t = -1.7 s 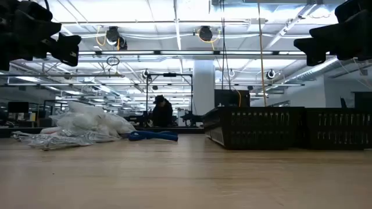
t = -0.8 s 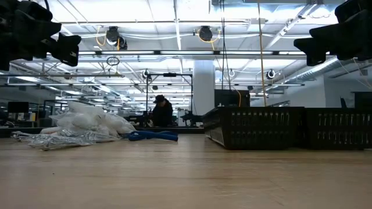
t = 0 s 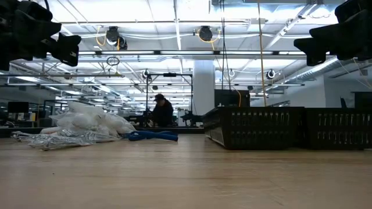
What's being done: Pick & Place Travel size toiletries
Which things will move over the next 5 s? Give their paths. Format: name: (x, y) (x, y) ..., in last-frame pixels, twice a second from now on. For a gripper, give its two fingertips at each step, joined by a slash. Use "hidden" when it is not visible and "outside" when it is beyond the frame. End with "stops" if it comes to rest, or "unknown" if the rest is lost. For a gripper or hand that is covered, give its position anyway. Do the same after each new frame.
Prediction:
robot's left gripper: (81, 38)/(61, 27) (81, 38)/(61, 27) (81, 38)/(61, 27) (81, 38)/(61, 27) (83, 38)/(65, 28) (90, 43)/(77, 33) (104, 58)/(101, 47) (113, 98)/(118, 93) (123, 115)/(129, 113) (110, 126)/(119, 125) (110, 126)/(116, 125)

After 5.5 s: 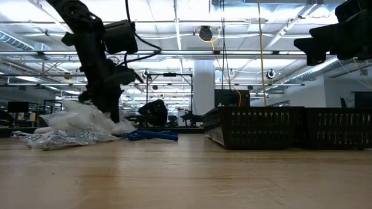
small plastic bag of white cotton: (102, 120) (144, 88) (171, 61) (194, 41) (205, 52) (209, 59) (211, 57) (211, 58) (210, 59) (210, 61) (228, 63)
robot's left gripper: (119, 120)/(119, 120) (153, 83)/(153, 83) (185, 44)/(185, 44) (192, 35)/(192, 36) (207, 49)/(207, 50) (208, 56)/(208, 56) (210, 53)/(210, 53) (210, 52)/(210, 52) (210, 53)/(210, 53) (210, 51)/(210, 52) (217, 31)/(217, 31)
robot's right gripper: (310, 39)/(295, 48) (310, 39)/(295, 48) (310, 39)/(295, 47) (310, 39)/(295, 48) (311, 16)/(296, 29) (285, 39)/(284, 50) (261, 48)/(263, 61) (223, 40)/(229, 57) (219, 51)/(224, 65) (221, 56)/(221, 57) (230, 46)/(230, 47)

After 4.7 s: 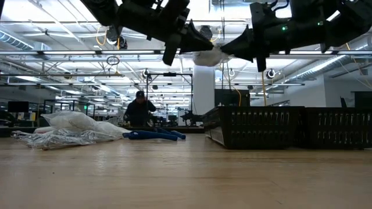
small plastic bag of white cotton: (212, 56) (242, 70) (267, 90) hidden hidden hidden hidden hidden hidden hidden hidden
white Handy Pack bag: (71, 122) (71, 122) (71, 122) (71, 122) (71, 122) (71, 122) (71, 122) (71, 123) (70, 124) (97, 106) (144, 70)
robot's left gripper: (213, 44)/(213, 44) (214, 29)/(215, 29) (187, 65)/(195, 60) (189, 61)/(197, 55) (176, 80)/(182, 77) (93, 113)/(102, 111) (76, 111)/(85, 111) (69, 117)/(78, 118) (67, 119)/(75, 120) (74, 115)/(74, 115) (142, 60)/(142, 60)
robot's right gripper: (223, 49)/(223, 50) (243, 56)/(243, 56) (282, 84)/(282, 85) (274, 88)/(278, 92) (258, 50)/(263, 57) (258, 25)/(262, 33) stops

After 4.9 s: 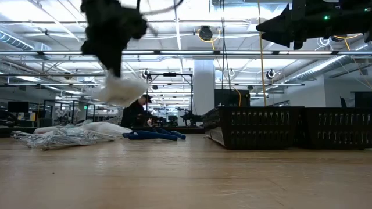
white Handy Pack bag: (119, 91) (213, 15) (218, 19) (221, 21) (220, 21) (221, 21) (225, 44) (254, 80) (264, 94) (267, 107) hidden
robot's left gripper: (119, 78)/(119, 78) (204, 5)/(204, 5) (210, 3)/(210, 3) (212, 12)/(212, 12) (212, 13)/(212, 13) (213, 14)/(213, 14) (208, 15)/(211, 12) (152, 38)/(158, 40) (145, 50)/(151, 51) stops
robot's right gripper: (257, 28)/(261, 35) (256, 26)/(258, 33) (249, 29)/(247, 32) (244, 30)/(239, 33) (228, 31)/(225, 33) (230, 24)/(228, 25) (230, 44)/(230, 44) (266, 85)/(266, 84) (273, 95)/(274, 93) (274, 98)/(275, 93) (265, 74)/(270, 71)

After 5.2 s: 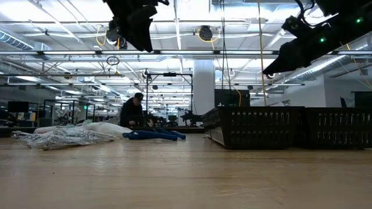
clear bag of cotton swabs: (105, 130) (105, 130) (105, 130) (105, 130) (110, 127) (114, 126) (114, 130) (114, 131) (114, 131) (130, 121) (157, 93)
robot's left gripper: (144, 53)/(152, 53) (111, 101)/(124, 101) (103, 122)/(116, 121) (100, 124)/(110, 124) (106, 124)/(106, 124) (141, 89)/(141, 89) (113, 108)/(119, 108) (106, 125)/(119, 124) (110, 136)/(116, 136) (127, 117)/(127, 116) (154, 89)/(154, 89)
robot's right gripper: (265, 71)/(270, 69) (264, 71)/(269, 70) (264, 71)/(269, 70) (263, 71)/(268, 70) (263, 71)/(268, 70) (263, 71)/(268, 70) (263, 71)/(268, 70) (263, 71)/(268, 71) (263, 71)/(268, 70) (263, 70)/(267, 70) (253, 61)/(256, 64)

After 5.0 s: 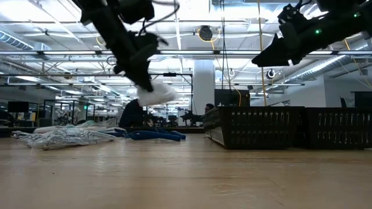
clear bag of cotton swabs: (157, 93) (189, 60) (197, 56) (202, 67) (205, 66) (205, 65) (206, 62) (226, 69) (263, 90) (274, 111) (274, 115)
robot's left gripper: (154, 89)/(154, 89) (185, 53)/(185, 53) (188, 52)/(188, 52) (195, 68)/(195, 68) (197, 65)/(197, 65) (199, 62)/(199, 62) (200, 61)/(200, 61) (198, 46)/(207, 45) (184, 42)/(194, 36) (175, 58)/(186, 53) (170, 65)/(179, 61)
robot's right gripper: (253, 61)/(256, 64) (236, 58)/(240, 62) (227, 39)/(231, 48) (215, 46)/(219, 57) (215, 60)/(219, 69) (214, 63)/(217, 68) (215, 61)/(215, 61) (236, 58)/(236, 58) (274, 88)/(274, 88) (291, 109)/(291, 108) (284, 95)/(282, 92)

